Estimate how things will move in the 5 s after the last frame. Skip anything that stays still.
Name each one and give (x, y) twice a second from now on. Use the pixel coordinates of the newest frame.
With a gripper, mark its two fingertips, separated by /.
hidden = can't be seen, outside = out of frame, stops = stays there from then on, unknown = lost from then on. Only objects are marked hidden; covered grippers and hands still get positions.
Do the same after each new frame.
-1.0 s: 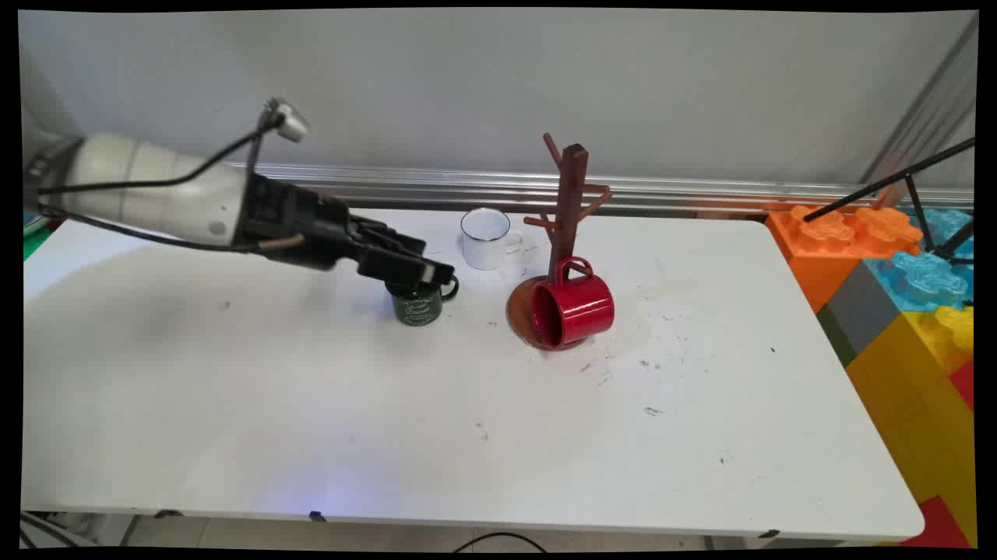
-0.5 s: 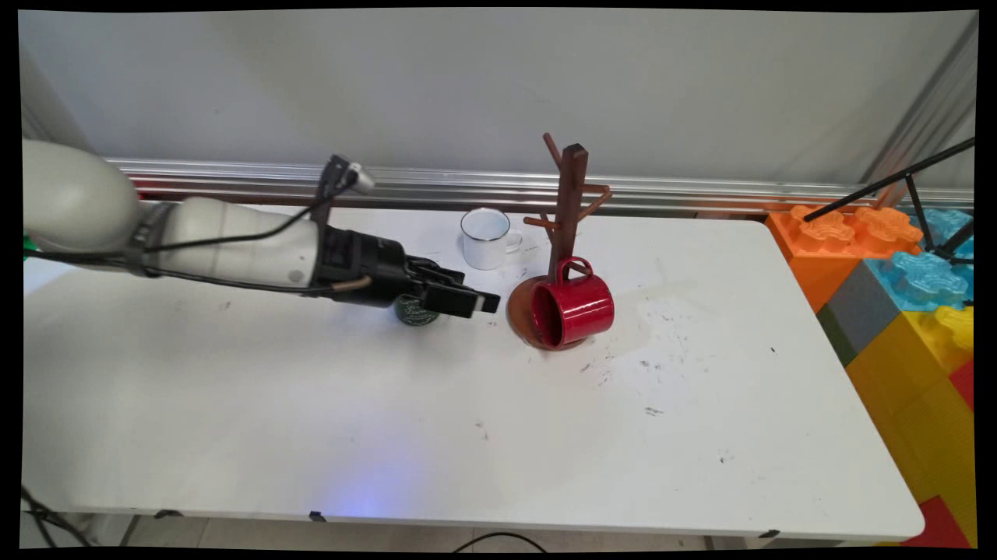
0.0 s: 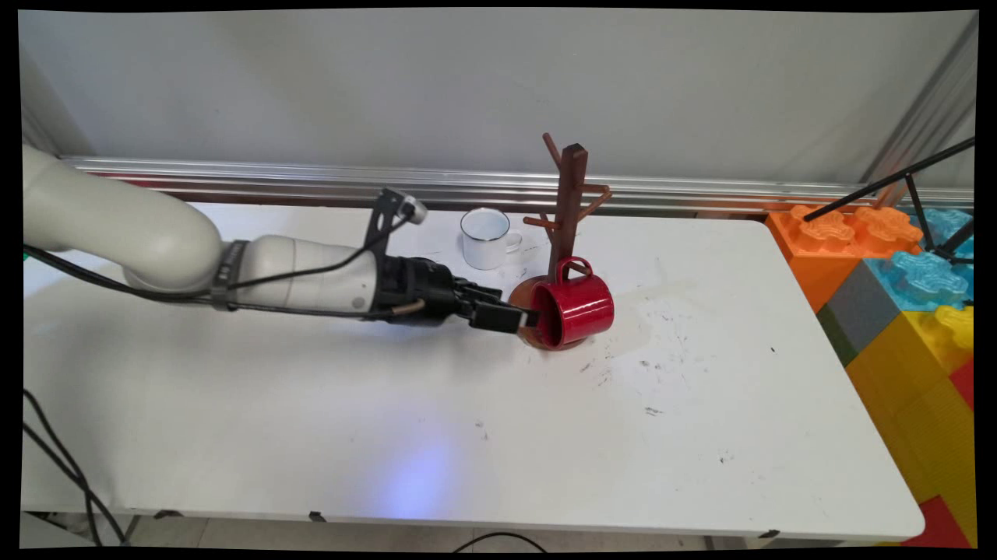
red mug: (573, 306) (573, 306) (573, 306) (573, 306) (573, 305) (579, 306) (590, 309) (596, 315) (572, 311) (538, 291) (466, 266)
robot gripper: (536, 320)/(502, 296) (559, 337)/(526, 312) (583, 339)/(550, 316) (597, 336)/(565, 314) (598, 331)/(589, 324) (604, 331)/(595, 324) (614, 331)/(603, 324) (617, 339)/(606, 330) (594, 341)/(586, 330) (551, 329)/(548, 317) (472, 304)/(470, 291)

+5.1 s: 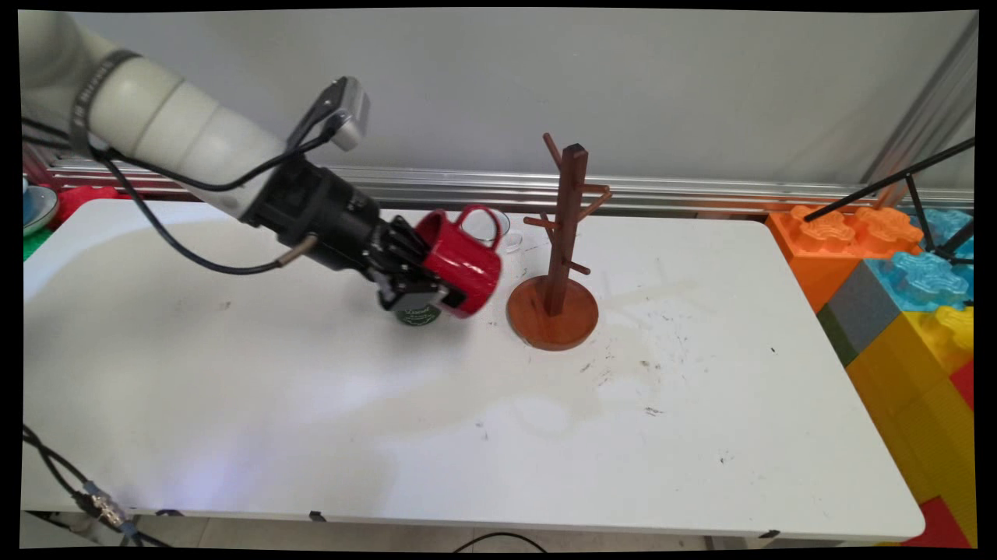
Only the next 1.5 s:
red mug: (456, 263) (436, 293) (416, 324) (402, 344)
robot gripper: (461, 300)/(460, 288) (435, 328)/(434, 316) (409, 356)/(409, 345) (391, 375)/(393, 364)

